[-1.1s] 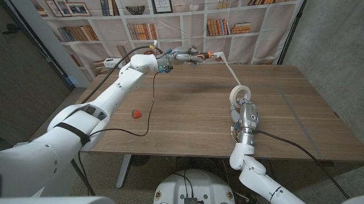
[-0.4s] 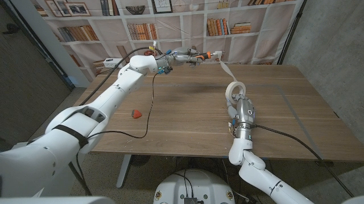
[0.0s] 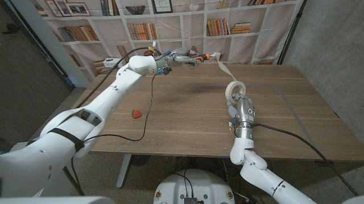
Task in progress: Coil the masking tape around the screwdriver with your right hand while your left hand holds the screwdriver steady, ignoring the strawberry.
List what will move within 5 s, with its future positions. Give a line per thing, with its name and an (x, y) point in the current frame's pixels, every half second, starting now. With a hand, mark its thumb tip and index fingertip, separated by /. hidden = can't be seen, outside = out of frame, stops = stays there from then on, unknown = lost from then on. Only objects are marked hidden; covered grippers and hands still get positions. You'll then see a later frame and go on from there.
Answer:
black and orange screwdriver: (205, 57) (204, 67) (202, 75) (198, 83) (192, 91) (188, 93) (185, 93) (184, 97) stops
white masking tape roll: (235, 92) (235, 92) (231, 94) (228, 97) (228, 98) (227, 99) (226, 100) (226, 103) stops
left robot hand: (200, 62)/(201, 56) (199, 71)/(201, 67) (195, 76)/(199, 74) (191, 83)/(195, 82) (186, 91)/(190, 90) (181, 93)/(185, 92) (177, 93)/(182, 92) (176, 93)/(180, 90) (176, 86)/(182, 84) (180, 77)/(184, 71) (189, 70)/(184, 56)
right robot hand: (229, 100)/(241, 91) (229, 99)/(241, 90) (226, 101)/(236, 91) (224, 104)/(231, 93) (224, 106)/(228, 95) (224, 106)/(226, 96) (222, 108)/(224, 97) (221, 108)/(223, 99) (218, 102)/(223, 94) (215, 92)/(221, 85) (215, 77)/(218, 73)

